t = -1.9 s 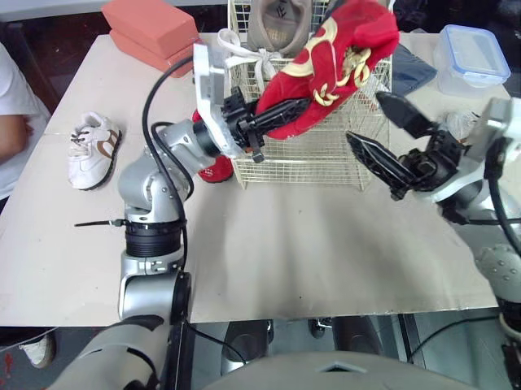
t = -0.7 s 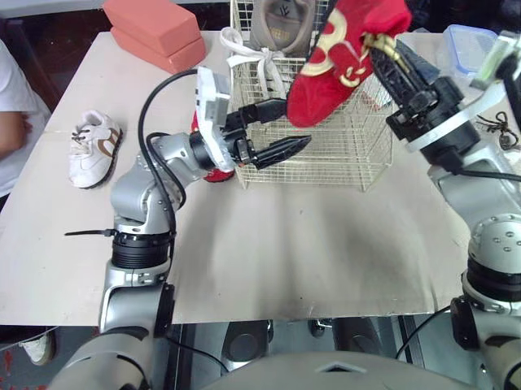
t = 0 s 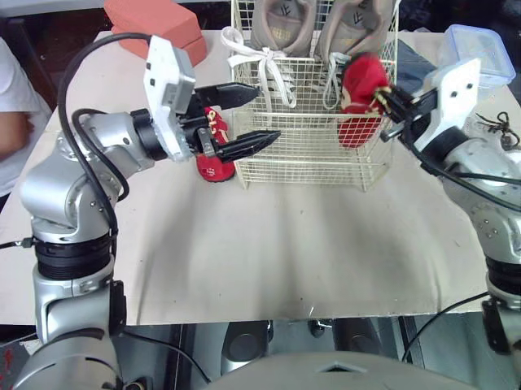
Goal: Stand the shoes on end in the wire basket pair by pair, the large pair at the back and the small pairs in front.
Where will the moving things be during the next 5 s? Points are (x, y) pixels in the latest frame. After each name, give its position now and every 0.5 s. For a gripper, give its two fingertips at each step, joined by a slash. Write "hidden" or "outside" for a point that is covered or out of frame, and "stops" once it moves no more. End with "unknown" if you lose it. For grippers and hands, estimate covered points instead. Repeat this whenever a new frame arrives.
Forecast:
red shoe with yellow laces: (213, 145) (213, 145) (212, 144) (210, 143) (208, 142) (200, 107) (192, 26) (232, 31) (269, 53) (277, 86) (277, 93)
left gripper: (260, 92)/(282, 133) (259, 98)/(280, 139) (238, 107)/(252, 136) (217, 117)/(223, 133) (197, 125)/(196, 130) (181, 92)/(184, 95) (156, 11)/(168, 11) (196, 1)/(210, 7) (238, 16)/(251, 26) (258, 66)/(267, 78) (253, 78)/(275, 101)
right gripper: (375, 92)/(383, 87) (360, 110)/(366, 104) (352, 135)/(367, 116) (344, 160)/(367, 129) (336, 183)/(368, 140) (335, 178)/(367, 134) (339, 164)/(373, 120) (356, 161)/(393, 121) (371, 158)/(411, 122) (372, 156)/(413, 120) (416, 149)/(459, 122)

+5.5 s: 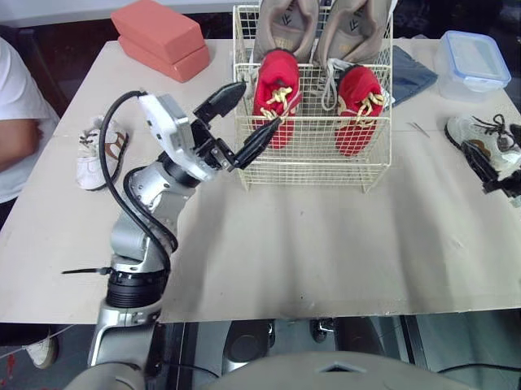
white shoe with brown laces: (483, 141) (483, 141) (483, 141) (477, 139) (436, 140) (371, 142) (323, 144) (304, 144) (306, 129) (316, 95) (321, 106)
left gripper: (246, 83)/(282, 119) (271, 115)/(280, 167) (283, 127)/(287, 184) (277, 121)/(285, 173) (266, 110)/(276, 158) (254, 102)/(263, 150) (255, 113)/(263, 160) (268, 146)/(280, 188) (269, 151)/(284, 169) (281, 135)/(296, 148) (290, 142)/(305, 152)
right gripper: (462, 143)/(510, 125) (491, 154)/(498, 153) (487, 154)/(494, 152) (488, 153)/(496, 150) (470, 152)/(473, 145) (431, 152)/(428, 136) (388, 145)/(386, 129) (351, 132)/(357, 129) (356, 135)/(365, 131) (364, 152)/(384, 107) (358, 98)/(372, 86)

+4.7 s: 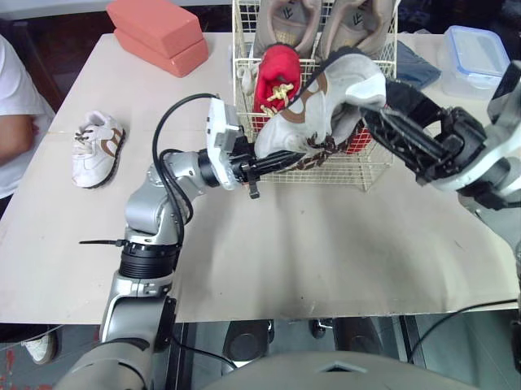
white shoe with brown laces: (322, 106) (320, 106) (319, 106) (366, 108) (381, 113) (375, 121) (369, 128) stops
left gripper: (290, 143)/(305, 154) (290, 141)/(304, 151) (287, 132)/(309, 168) (280, 122)/(293, 162) (269, 117)/(280, 159) (255, 117)/(268, 157) (242, 116)/(256, 154) (178, 125)/(188, 149) (114, 133)/(120, 144) (90, 137)/(95, 142) (96, 139)/(102, 143)
right gripper: (360, 108)/(378, 81) (357, 91)/(368, 89) (353, 89)/(364, 86) (395, 97)/(407, 88) (409, 106)/(427, 89) (404, 116)/(431, 88) (399, 126)/(435, 87) (365, 159)/(395, 116) (332, 193)/(355, 145) (316, 205)/(338, 156) (313, 203)/(335, 155)

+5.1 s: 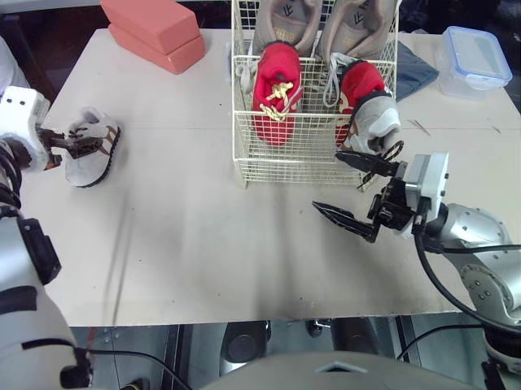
white shoe with brown trim: (92, 148) (93, 147) (94, 147) (94, 146) (101, 149) (112, 151) (121, 154) (119, 161) stops
left gripper: (98, 140)/(103, 143) (93, 136)/(99, 140) (89, 136)/(92, 140) (85, 135)/(86, 140) (92, 139)/(94, 143) (103, 139)/(105, 142) (109, 137)/(111, 140) (105, 146)/(107, 149) (98, 147)/(106, 151) (92, 130)/(117, 137) (109, 146)/(126, 153)

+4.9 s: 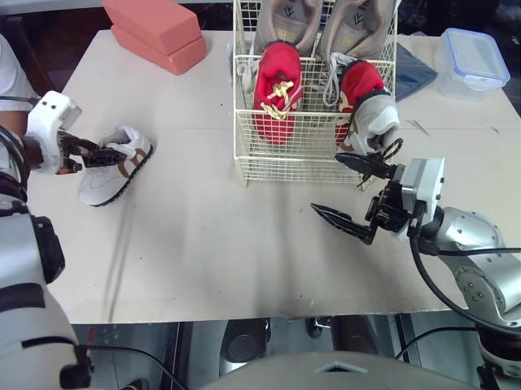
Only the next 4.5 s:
red shoe with yellow laces: (276, 96) (276, 96) (276, 96) (276, 96) (276, 96) (276, 96) (276, 96) (287, 93) stops
white shoe with brown trim: (116, 167) (123, 147) (114, 45) (208, 49) (228, 67) (246, 76) (255, 95) (268, 127) stops
left gripper: (107, 149)/(127, 157) (116, 134)/(121, 139) (94, 32)/(101, 37) (186, 39)/(197, 42) (209, 67)/(221, 74) (225, 84)/(241, 91) (234, 106)/(249, 116) (252, 135)/(272, 158) (216, 160)/(240, 184) (180, 186)/(209, 209)
right gripper: (310, 204)/(334, 156) (310, 203)/(335, 154) (322, 186)/(349, 137) (327, 178)/(353, 129) (327, 175)/(353, 128) (327, 177)/(353, 130) (331, 178)/(357, 132) (333, 180)/(360, 132) (356, 198)/(380, 155) (379, 217)/(401, 178)

